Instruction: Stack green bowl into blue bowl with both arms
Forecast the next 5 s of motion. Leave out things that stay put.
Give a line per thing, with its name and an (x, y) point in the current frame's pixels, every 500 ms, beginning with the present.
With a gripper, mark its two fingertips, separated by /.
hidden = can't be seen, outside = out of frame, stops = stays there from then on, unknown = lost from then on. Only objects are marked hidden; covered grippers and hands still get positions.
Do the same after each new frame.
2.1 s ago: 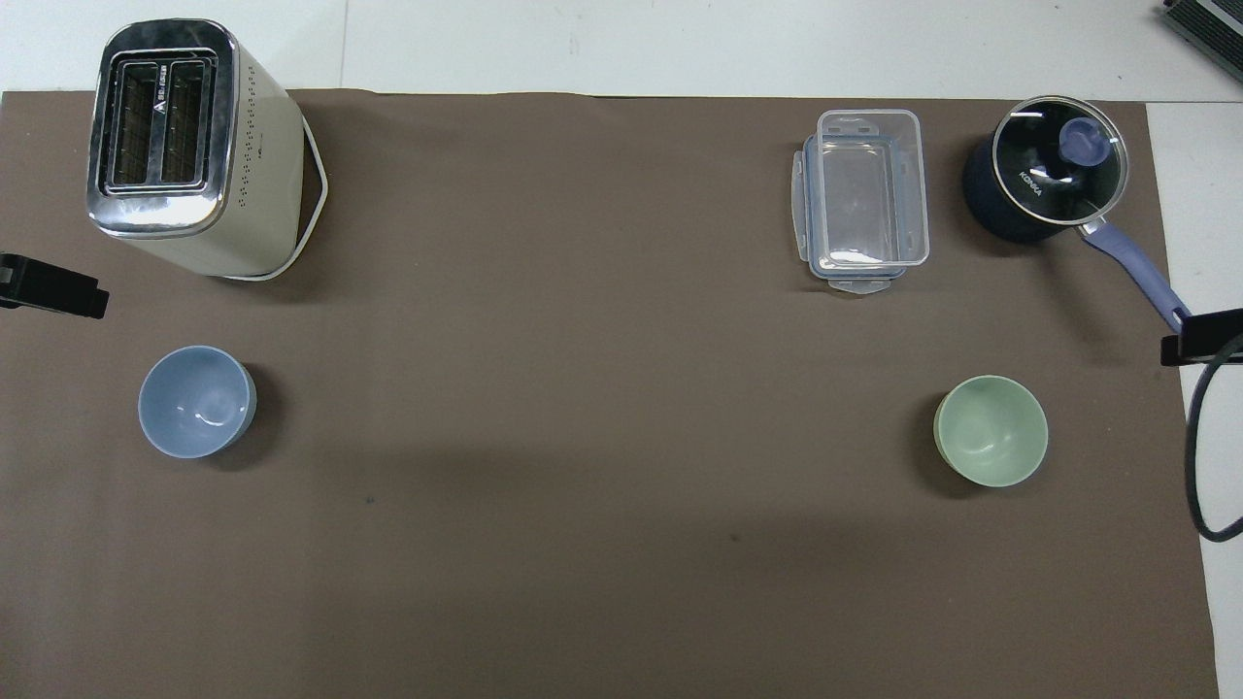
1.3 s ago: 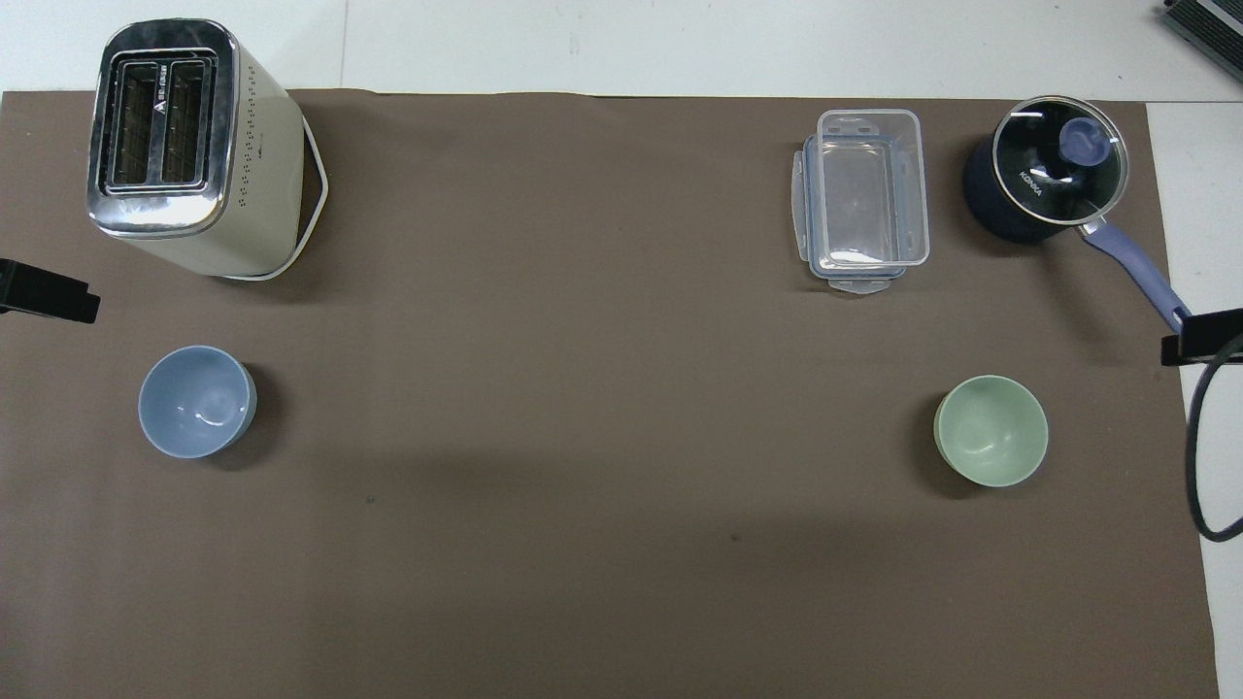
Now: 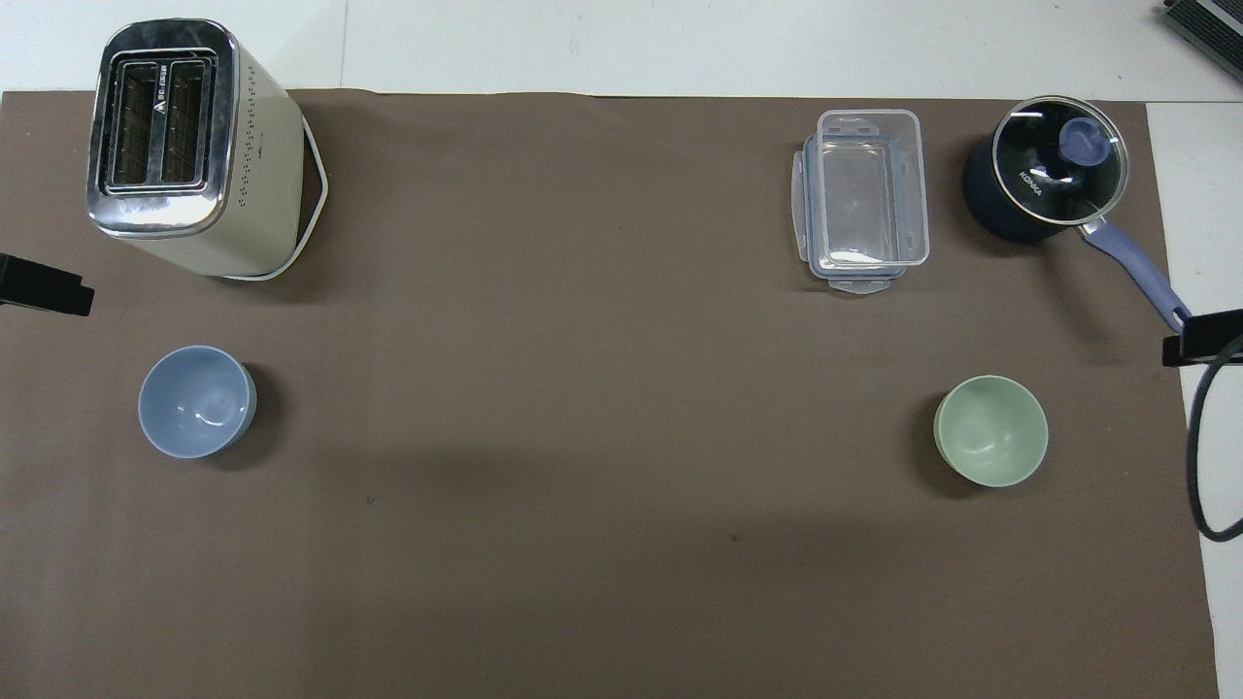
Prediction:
robot's left gripper: (76, 299)/outside (76, 299)/outside (76, 299)/outside (78, 302)/outside (52, 317)/outside (44, 331)/outside (49, 371)/outside (73, 394)/outside (96, 398)/(36, 396) (142, 401)/(96, 400) (175, 402)/(138, 401)
robot's right gripper: outside/(1184, 354) outside/(1190, 340) outside/(1166, 336) outside/(1168, 338) outside/(1164, 341) stops

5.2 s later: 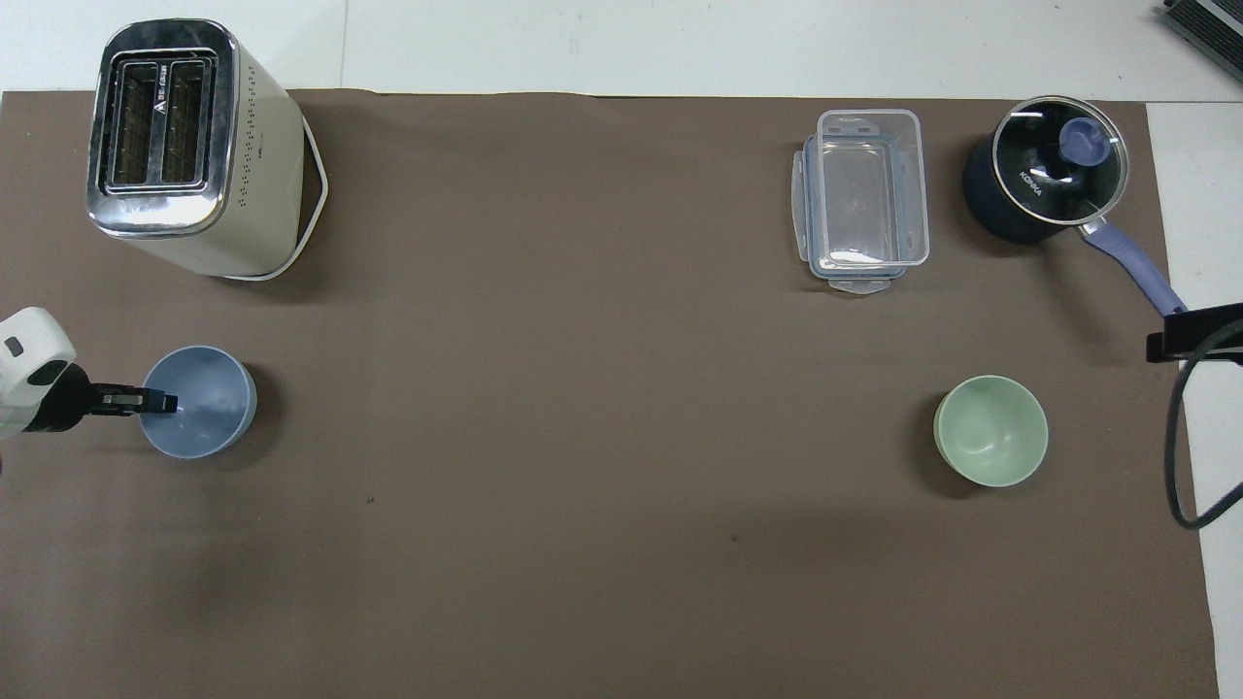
blue bowl: (196, 402) (211, 403) (323, 396) (467, 406) (564, 421) stops
green bowl: (991, 431) (991, 431) (991, 431) (991, 431) (991, 431) (991, 431) (989, 431) (992, 405) (958, 367) (835, 360) (683, 382)
robot's left gripper: (170, 402)/(150, 402) (168, 398)/(166, 398) (263, 382)/(260, 382) (452, 398)/(449, 398) (519, 419)/(516, 419) (533, 422)/(501, 423) (507, 382)/(434, 382) (302, 331)/(207, 319) (147, 306)/(37, 292) (131, 278)/(19, 267) (121, 281)/(9, 271)
robot's right gripper: outside/(1167, 350) outside/(1198, 352) outside/(1210, 353) (1226, 361)/(1132, 363) (1126, 379)/(1049, 386) (1084, 401)/(1015, 406) (1059, 409)/(1008, 412) (1040, 399)/(1037, 399) (1028, 358)/(1025, 359) (911, 354)/(907, 354) (746, 384)/(742, 384)

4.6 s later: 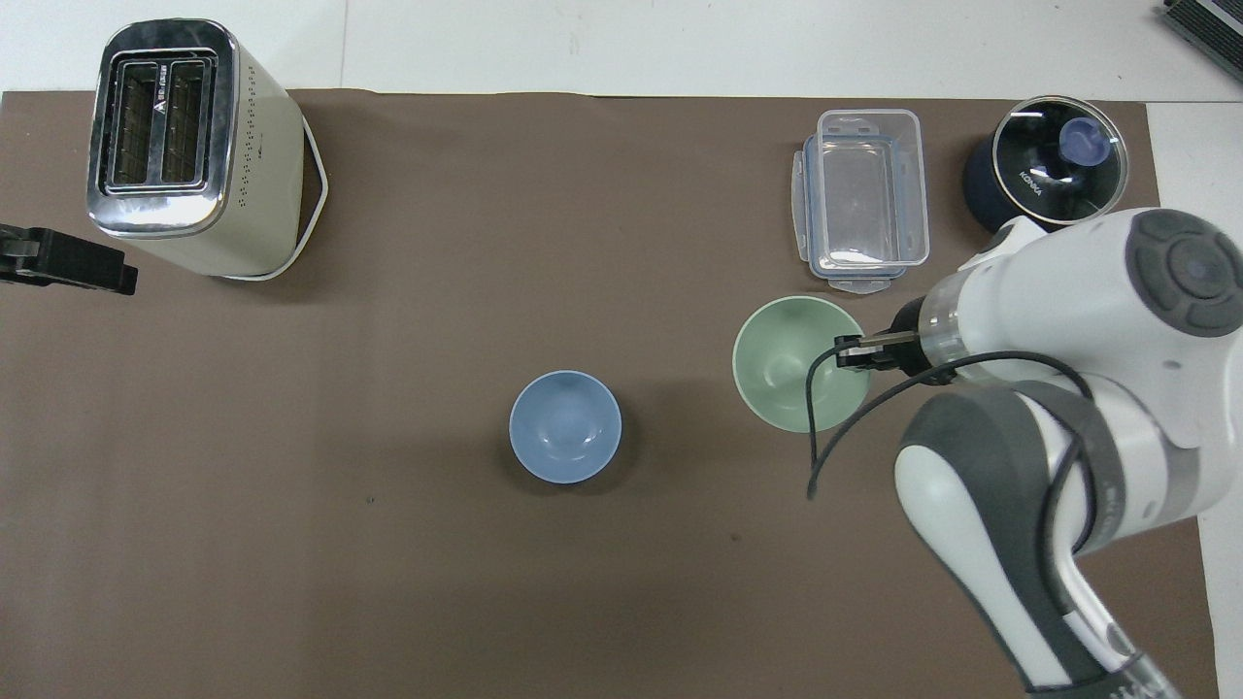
green bowl: (800, 363) (655, 387) (583, 410) (552, 419) (559, 418) stops
robot's right gripper: (876, 360)/(872, 361) (723, 390)/(720, 390) (648, 417)/(644, 416) (617, 426)/(614, 426) (624, 424)/(620, 423) (627, 429)/(623, 429) (639, 429)/(607, 426) (707, 374)/(631, 361) (869, 327)/(782, 312) (963, 331)/(863, 312) (1101, 337)/(988, 310)

